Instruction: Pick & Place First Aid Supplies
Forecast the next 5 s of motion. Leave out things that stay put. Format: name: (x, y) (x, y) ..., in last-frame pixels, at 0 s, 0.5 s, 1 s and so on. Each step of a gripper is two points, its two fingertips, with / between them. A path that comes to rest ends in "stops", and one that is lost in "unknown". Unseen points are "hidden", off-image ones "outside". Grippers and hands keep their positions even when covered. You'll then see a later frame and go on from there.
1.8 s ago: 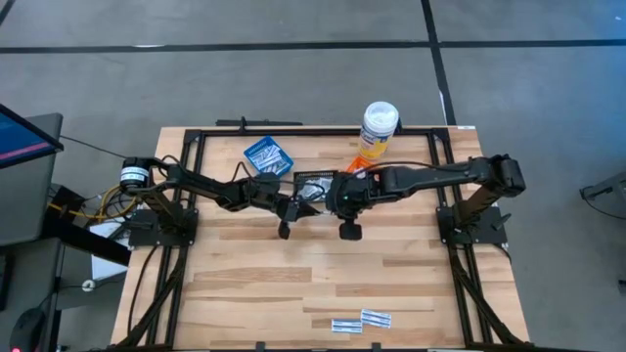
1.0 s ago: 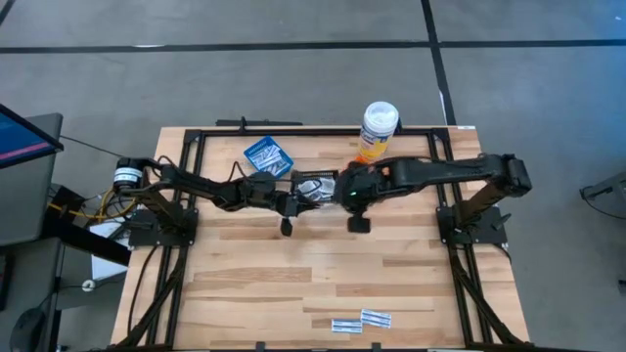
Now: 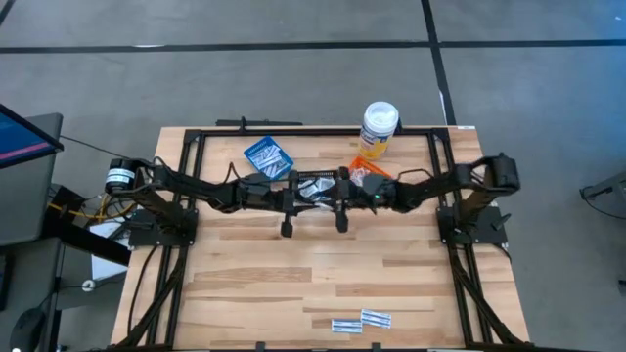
robot's left gripper: (320, 205)/(320, 206) (316, 191)/(316, 191) (314, 187)/(314, 187) (315, 192)/(316, 192) (317, 200)/(317, 200) (316, 200)/(316, 200) (315, 200)/(315, 201) (313, 194)/(313, 194) (309, 182)/(310, 184) (315, 191)/(316, 199) (315, 191)/(316, 198)
robot's right gripper: (314, 202)/(315, 195) (309, 201)/(310, 190) (311, 206)/(312, 196) (316, 202)/(317, 192) (319, 204)/(320, 194) (315, 205)/(316, 195) (316, 203)/(316, 201) (324, 207)/(324, 205) (326, 208)/(326, 205) (326, 208)/(326, 205) (330, 238)/(330, 233)

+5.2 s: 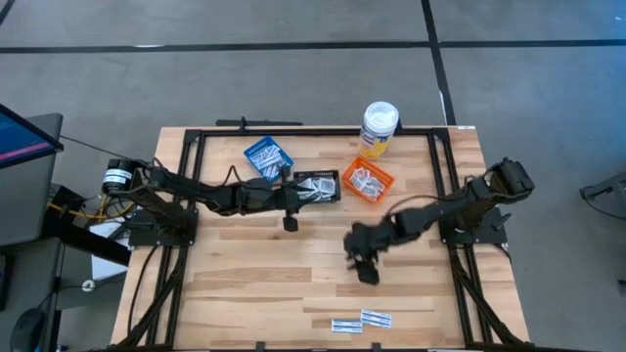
blue and white bandage packet: (376, 319) (376, 319) (375, 318) (365, 298) (349, 241) (334, 194) (323, 199) (322, 197) (320, 195) (317, 193) hidden
robot's left gripper: (315, 190)/(316, 197) (315, 190)/(315, 197) (315, 190)/(315, 197) (315, 190)/(315, 197) (315, 191)/(316, 198) (314, 188)/(316, 195) (316, 190)/(317, 197) (314, 184)/(316, 190) (315, 187)/(316, 193) (316, 191)/(316, 191) (305, 172)/(305, 172)
robot's right gripper: (345, 266)/(344, 258) (383, 315)/(379, 303) (380, 312)/(378, 304) (370, 299)/(370, 299) (350, 232)/(350, 232) (343, 192)/(343, 192) (329, 198)/(329, 198) (330, 197)/(330, 197) (325, 194)/(325, 194) (323, 198)/(324, 197) (326, 204)/(330, 197)

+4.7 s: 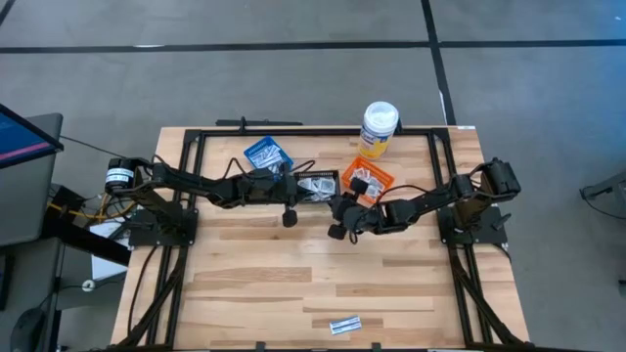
blue and white bandage packet: (316, 193) hidden hidden hidden (268, 154) stops
robot's left gripper: (314, 193)/(314, 193) (277, 153)/(277, 153) (270, 150)/(270, 151) (269, 152)/(270, 154) (261, 144)/(266, 148) (282, 157)/(285, 163) (293, 177)/(294, 184) (294, 184)/(297, 189) (298, 208)/(299, 215) stops
robot's right gripper: (327, 201)/(329, 196) (326, 206)/(330, 198) (326, 206)/(330, 198) (326, 206)/(330, 198) (325, 209)/(329, 202) (317, 218)/(319, 209) (309, 232)/(309, 223) (317, 275)/(316, 258) (346, 309)/(345, 293) (353, 316)/(354, 304) (357, 320)/(359, 310)

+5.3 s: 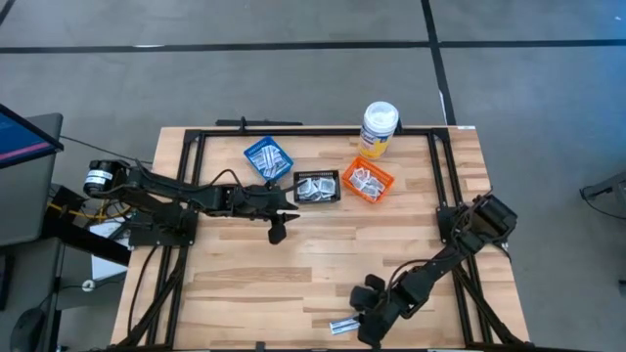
blue and white bandage packet: (345, 325) (345, 325) (343, 330) (329, 287) (314, 245) (311, 240) (309, 237) (306, 236) (306, 236) (297, 198) hidden
robot's left gripper: (298, 209)/(299, 215) (298, 209)/(299, 215) (298, 209)/(299, 215) (299, 213)/(299, 220) (303, 224)/(303, 232) (308, 227)/(308, 237) (308, 231)/(308, 240) (308, 232)/(307, 239) (308, 235)/(308, 236) (299, 199)/(299, 199) (278, 161)/(278, 162)
robot's right gripper: (354, 318)/(355, 311) (354, 320)/(355, 312) (351, 319)/(351, 319) (341, 282)/(341, 282) (323, 241)/(323, 240) (321, 237)/(321, 237) (318, 237)/(318, 237) (314, 234)/(314, 234) (313, 239)/(315, 235) (312, 247)/(315, 241) (312, 248)/(314, 241)

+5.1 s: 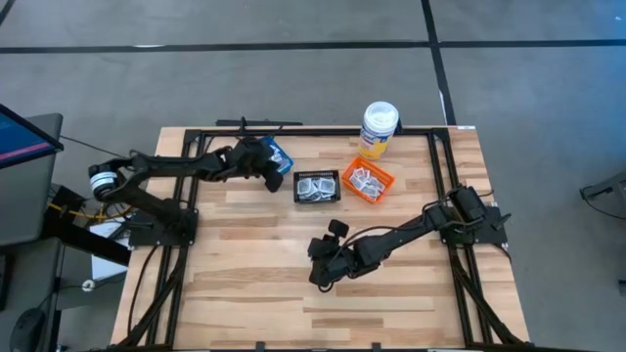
robot's left gripper: (279, 165)/(279, 165) (277, 169)/(278, 170) (279, 156)/(281, 159) (275, 169)/(276, 174) (257, 182)/(258, 188) (251, 190)/(252, 195) (247, 186)/(248, 192) (246, 183)/(246, 188) (254, 188)/(255, 193) (247, 190)/(247, 196) (246, 194)/(246, 199)
robot's right gripper: (312, 248)/(315, 242) (312, 248)/(315, 242) (305, 254)/(308, 248) (312, 260)/(314, 253) (344, 231)/(345, 223) (363, 216)/(365, 208) (370, 230)/(371, 222) (374, 220)/(373, 213) (383, 219)/(382, 212) (391, 217)/(391, 210) (393, 216)/(392, 209)

